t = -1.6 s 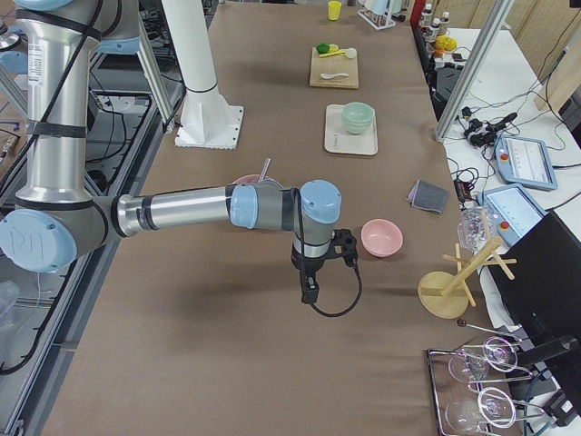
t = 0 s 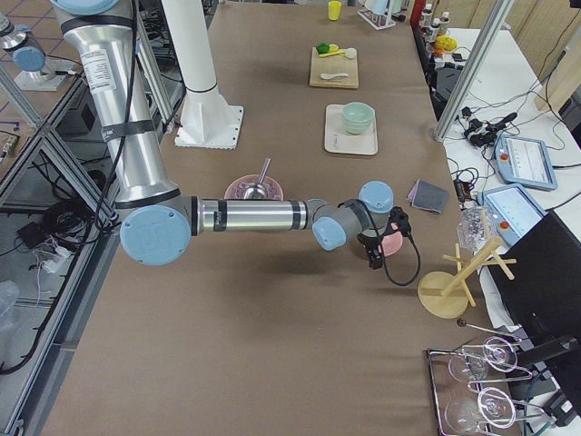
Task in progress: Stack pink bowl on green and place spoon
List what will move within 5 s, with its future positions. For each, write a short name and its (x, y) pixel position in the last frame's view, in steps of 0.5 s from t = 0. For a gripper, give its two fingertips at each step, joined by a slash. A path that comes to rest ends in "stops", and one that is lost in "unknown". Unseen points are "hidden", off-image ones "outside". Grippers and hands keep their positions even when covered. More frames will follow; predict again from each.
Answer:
small pink bowl: (381, 238) (381, 238) (381, 235) (380, 227) (379, 217) (373, 169) (366, 121) (361, 101) (358, 109) stops
robot's right gripper: (363, 241)/(373, 266) (377, 235)/(385, 258) (373, 244)/(380, 261) (376, 249)/(378, 256) (385, 229)/(385, 230) (384, 169)/(384, 170) (372, 117)/(372, 118) (359, 111)/(359, 112) (357, 118)/(357, 119) (357, 120)/(357, 121) (361, 114)/(360, 121)

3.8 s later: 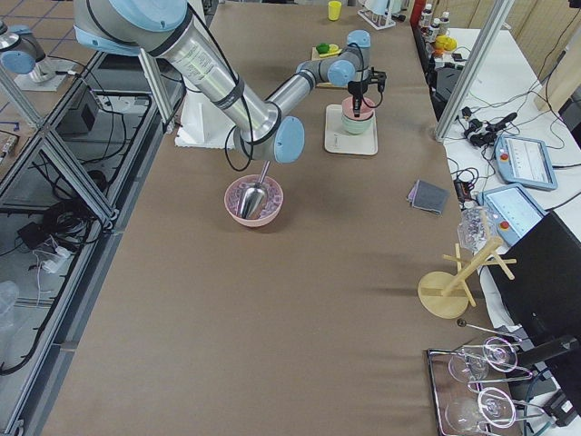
robot's left gripper: outside outside outside outside (336, 5)/(335, 10) (340, 30)/(342, 36) (340, 62)/(343, 70) (339, 67)/(343, 76) (340, 69)/(344, 77) (341, 74)/(342, 78) (340, 75)/(341, 78)
robot's right gripper: (357, 117)/(357, 117) (357, 119)/(357, 120) (359, 118)/(358, 121) (369, 107)/(367, 120) (384, 116)/(385, 133) (392, 157)/(399, 177) (378, 216)/(387, 241) (330, 269)/(336, 297) (309, 278)/(312, 308) (306, 279)/(308, 310) (306, 280)/(308, 311)

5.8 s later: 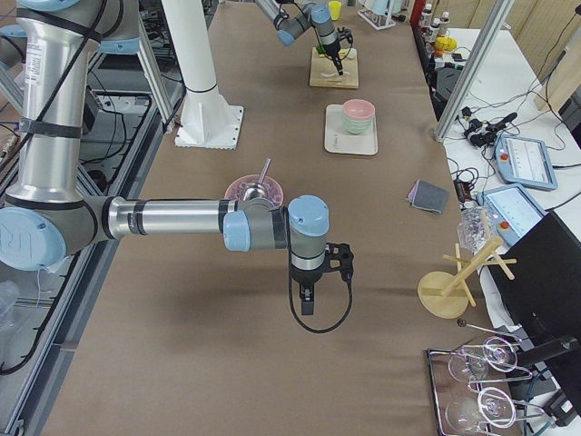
white spoon: (333, 74) (345, 85) (356, 95) (359, 100) (362, 106) stops
robot's left gripper: (341, 74)/(342, 76) (349, 75)/(351, 76) (362, 91)/(365, 92) (366, 104)/(369, 105) (360, 102)/(370, 106) (348, 82)/(357, 92) (347, 42)/(347, 54) (357, 4)/(350, 15) outside outside outside
robot's right gripper: (305, 281)/(307, 311) (300, 282)/(301, 313) (298, 284)/(298, 315) (299, 283)/(299, 314) (300, 283)/(300, 314) (299, 284)/(300, 315) (297, 287)/(297, 318) (296, 289)/(295, 320) stops

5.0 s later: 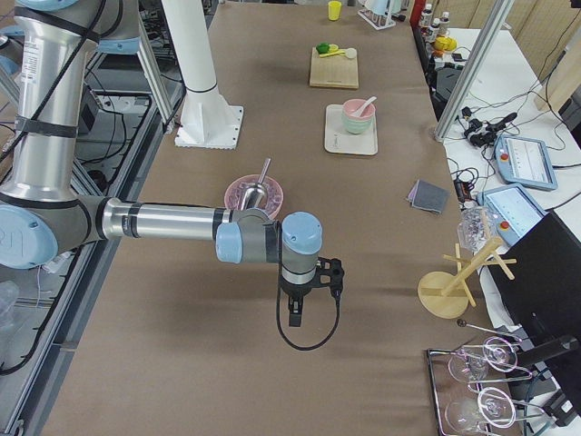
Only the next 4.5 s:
robot's right gripper: (295, 290)/(295, 322) (295, 291)/(294, 322) (294, 296)/(293, 327) (292, 310)/(292, 342) (291, 320)/(290, 353) (291, 314)/(291, 346) stops

